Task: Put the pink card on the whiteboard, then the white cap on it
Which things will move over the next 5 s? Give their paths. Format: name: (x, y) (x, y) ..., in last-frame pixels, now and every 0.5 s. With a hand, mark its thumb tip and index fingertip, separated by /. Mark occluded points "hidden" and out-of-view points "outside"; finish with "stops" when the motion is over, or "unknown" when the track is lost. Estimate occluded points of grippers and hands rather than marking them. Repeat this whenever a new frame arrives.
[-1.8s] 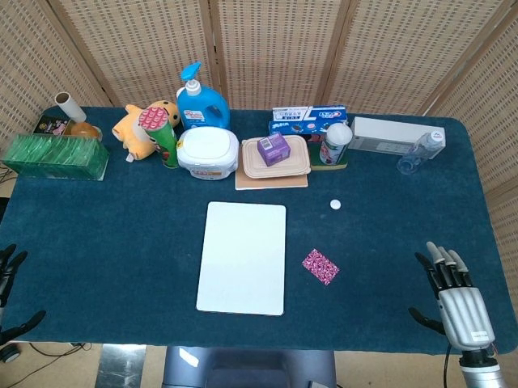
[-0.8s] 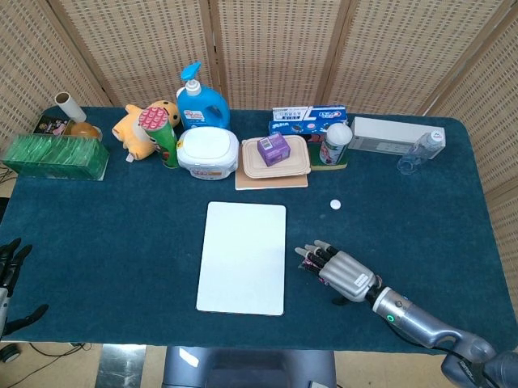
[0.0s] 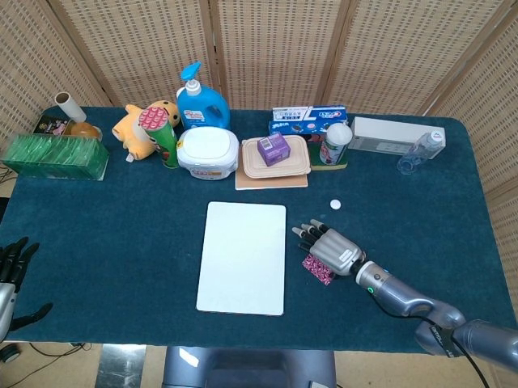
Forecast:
pink patterned card: (321, 267) (321, 267) (321, 267) (322, 269) (323, 271) (310, 267) (276, 261) (248, 259) (245, 254) stops
left robot hand: (52, 305)/(38, 244) (52, 306)/(39, 245) (52, 306)/(39, 246) (52, 306)/(39, 247) (52, 306)/(38, 247) (51, 307)/(36, 247) (48, 310)/(31, 249) (43, 312)/(24, 250) (44, 312)/(26, 250) (49, 314)/(34, 252) (49, 312)/(34, 251)
right robot hand: (331, 276)/(299, 245) (335, 275)/(306, 247) (337, 277)/(308, 249) (338, 280)/(308, 252) (336, 280)/(309, 254) (322, 276)/(298, 250) (286, 274)/(266, 247) (259, 271)/(238, 238) (278, 251)/(258, 210) (324, 217)/(317, 188) (335, 213)/(332, 191)

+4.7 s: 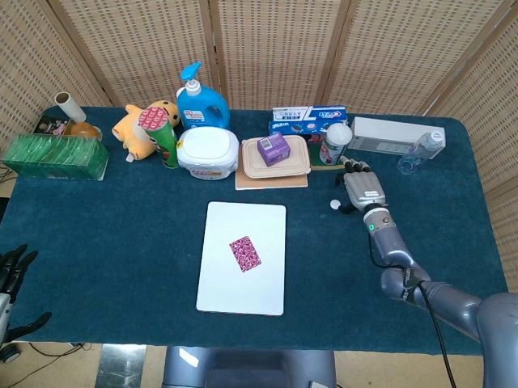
small white cap: (335, 205) (335, 205) (335, 205) (337, 206) (338, 207) (338, 207) (337, 208) (329, 211) (291, 233) (260, 250) (246, 253)
right robot hand: (340, 209)/(337, 184) (331, 216)/(329, 195) (333, 213)/(332, 198) (334, 214)/(332, 200) (336, 214)/(335, 201) (339, 214)/(338, 201) (339, 214)/(338, 202) (332, 217)/(331, 205) (295, 239)/(292, 226) (265, 256)/(261, 243) (250, 259)/(248, 247)

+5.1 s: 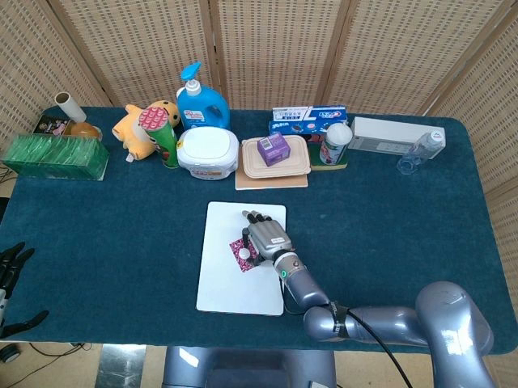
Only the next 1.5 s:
left robot hand: (48, 312)/(33, 250) (48, 313)/(33, 252) (46, 315)/(31, 253) (41, 317)/(23, 255)
right robot hand: (248, 259)/(246, 247) (249, 258)/(240, 230) (274, 258)/(258, 217) (334, 258)/(330, 210)

